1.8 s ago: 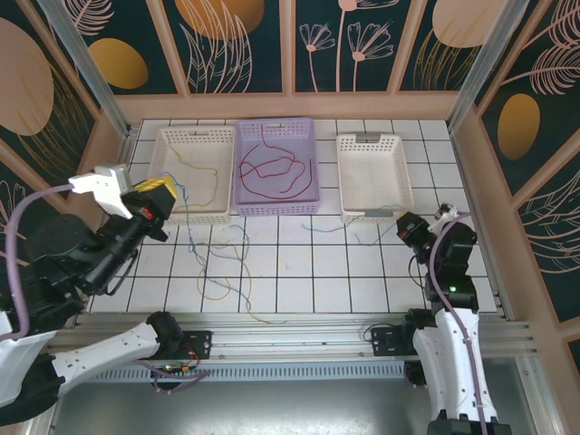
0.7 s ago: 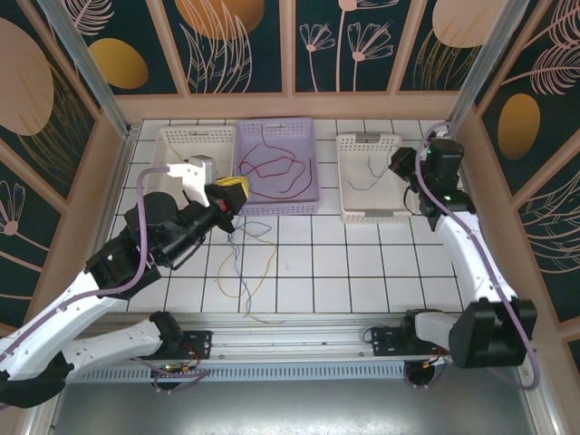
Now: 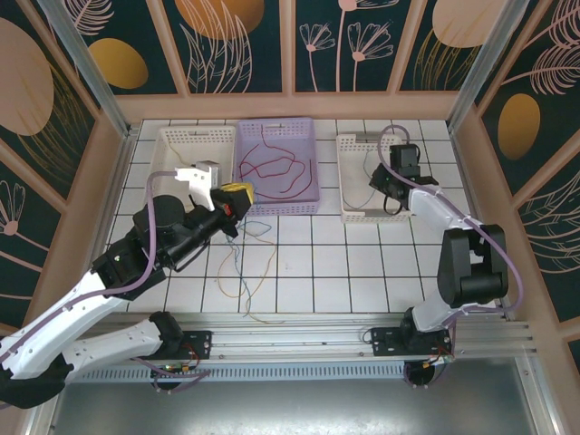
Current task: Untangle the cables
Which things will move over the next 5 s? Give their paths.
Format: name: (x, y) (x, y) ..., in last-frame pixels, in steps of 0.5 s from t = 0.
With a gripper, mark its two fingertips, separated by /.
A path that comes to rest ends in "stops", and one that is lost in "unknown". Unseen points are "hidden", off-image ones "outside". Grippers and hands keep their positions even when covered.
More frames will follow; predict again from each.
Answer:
blue cable: (242, 222) (242, 222) (243, 221) (250, 212) (252, 208) (251, 208) (227, 201) (188, 190) (180, 179) (333, 163) (366, 153)
blue cable: (247, 253) (247, 253) (247, 253) (251, 252) (253, 252) (253, 251) (262, 250) (275, 249) (290, 248) (333, 256) (333, 258)
yellow cable: (247, 275) (247, 275) (247, 275) (252, 276) (254, 276) (255, 276) (263, 273) (276, 269) (289, 267) (314, 276) (315, 277)
robot's left gripper: (251, 186)/(251, 186) (251, 186)/(251, 186) (253, 184)/(253, 184) (252, 171)/(252, 171) (247, 167)/(247, 167) (247, 166)/(247, 166) (226, 164)/(226, 164) (164, 146)/(164, 146) (169, 123)/(169, 123) (297, 108)/(297, 108) (378, 80)/(378, 80)
robot's right gripper: (378, 178)/(381, 180) (372, 168)/(384, 175) (333, 179)/(346, 181) (269, 262)/(278, 253) (258, 254)/(266, 247) (250, 252)/(258, 245) (267, 247)/(267, 247) (296, 250)/(296, 250) (317, 247)/(317, 247) (335, 245)/(335, 245) (337, 253)/(337, 253)

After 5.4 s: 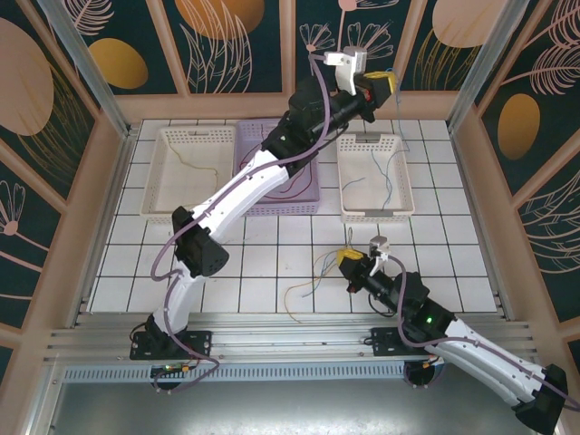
blue cable: (394, 145) (369, 167) (364, 178) (364, 181) (364, 183) (361, 185) stops
blue cable: (333, 260) (333, 260) (334, 259) (335, 259) (336, 259) (336, 259) (338, 257) (343, 253) (335, 253) (326, 254) (322, 255)
robot's left gripper: (391, 76)/(391, 76) (392, 108)/(392, 108) (380, 142)/(380, 142) (375, 160)/(375, 160) (369, 169)/(369, 169) (358, 179)/(369, 180) (359, 155)/(382, 159) (315, 144)/(338, 149) (308, 234)/(324, 245) (304, 261)/(313, 271) (305, 265)/(310, 272)
robot's right gripper: (338, 252)/(338, 252) (340, 252)/(340, 252) (342, 251)/(342, 251) (345, 249)/(345, 249) (345, 250)/(345, 250) (345, 250)/(345, 250) (346, 250)/(346, 250) (353, 244)/(353, 244) (339, 247)/(339, 247) (328, 246)/(328, 246) (325, 246)/(325, 246)

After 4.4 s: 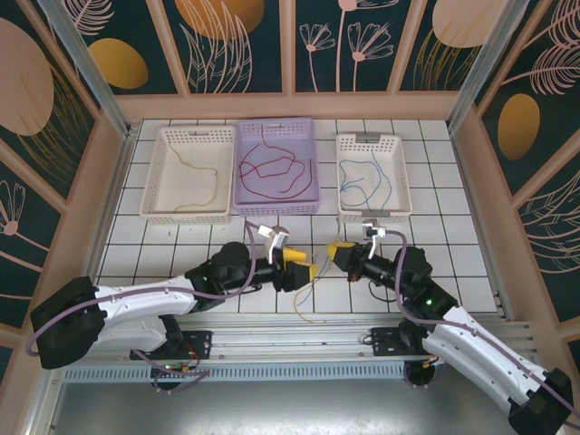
blue cable: (326, 254) (323, 255) (320, 256) (319, 256) (321, 252) (330, 237) (351, 228) (380, 222) (390, 208) (387, 186) (388, 167)
yellow cable: (314, 277) (312, 278) (310, 278) (303, 269) (290, 256) (267, 244) (243, 234) (201, 238) (182, 233) (184, 222) (186, 230)
robot's left gripper: (306, 256)/(317, 267) (305, 263)/(312, 271) (308, 267)/(308, 268) (297, 259)/(297, 259) (242, 235)/(242, 235) (187, 225)/(187, 225) (148, 224)/(148, 224) (108, 222)/(108, 222) (118, 219)/(118, 219) (161, 219)/(161, 219) (174, 223)/(174, 223)
robot's right gripper: (329, 246)/(329, 246) (326, 245)/(326, 245) (324, 245)/(324, 245) (321, 251)/(321, 251) (328, 249)/(328, 249) (364, 229)/(364, 229) (394, 218)/(394, 218) (411, 219)/(411, 219) (406, 212)/(406, 212) (412, 185)/(412, 185) (408, 150)/(408, 150)

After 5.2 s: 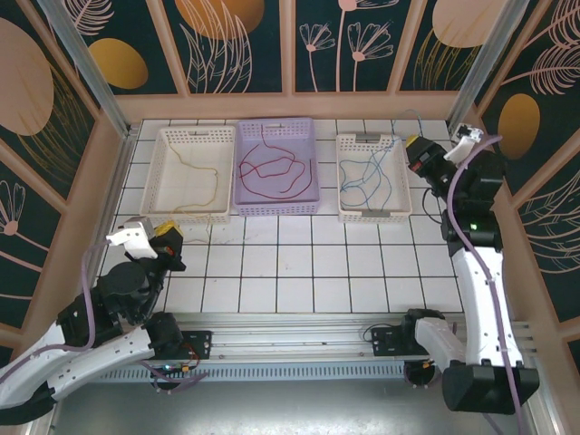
blue cable: (388, 160) (389, 170) (384, 178) (382, 184) (380, 186) (378, 186) (375, 186) (370, 186) stops
robot's left gripper: (175, 223)/(175, 223) (178, 222)/(178, 222) (179, 222)/(179, 222) (179, 222)/(179, 222) (183, 222)/(183, 222) (185, 223)/(185, 223) (185, 223)/(185, 223) (186, 223)/(186, 223) (187, 223)/(187, 223) stops
robot's right gripper: (410, 139)/(410, 139) (404, 148)/(404, 148) (397, 161)/(397, 161) (388, 177)/(388, 177) (384, 187)/(384, 187) (382, 191)/(382, 191) (379, 194)/(379, 194) (371, 188)/(376, 191) (372, 174)/(384, 181) (363, 168)/(388, 180) (377, 179)/(406, 191)

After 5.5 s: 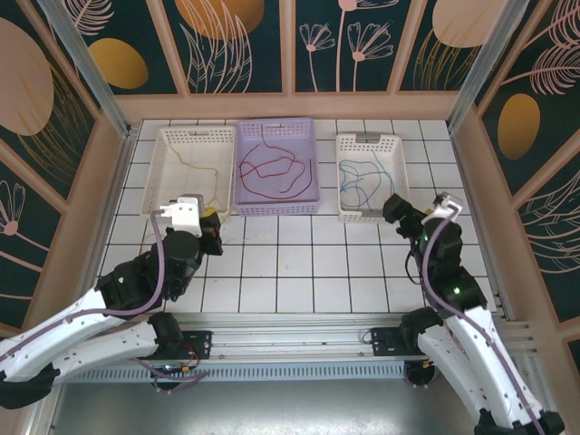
yellow cable: (192, 227) (214, 212) (229, 198) (227, 176) (212, 154) (176, 146) (184, 152) (188, 150) (194, 163) (199, 176) (199, 177)
robot's left gripper: (213, 210)/(213, 210) (208, 177)/(208, 177) (208, 144)/(208, 144) (198, 109)/(198, 109) (160, 75)/(160, 75) (120, 52)/(120, 52) (129, 46)/(129, 46) (138, 44)/(138, 44) (164, 78)/(164, 78) (183, 124)/(183, 124) (191, 153)/(191, 153)
robot's right gripper: (396, 196)/(425, 210) (401, 206)/(430, 218) (400, 205)/(428, 217) stops

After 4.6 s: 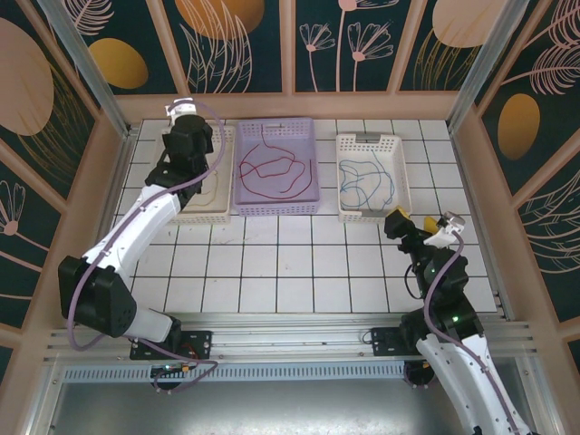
robot's left gripper: (184, 124)/(184, 124) (191, 153)/(191, 153) (197, 163)/(197, 163) (202, 177)/(202, 177) (192, 186)/(192, 186) (186, 189)/(186, 189) (186, 190)/(187, 189) (178, 193)/(195, 180) (168, 176)/(192, 159) (158, 164)/(185, 146) (155, 186)/(182, 167)

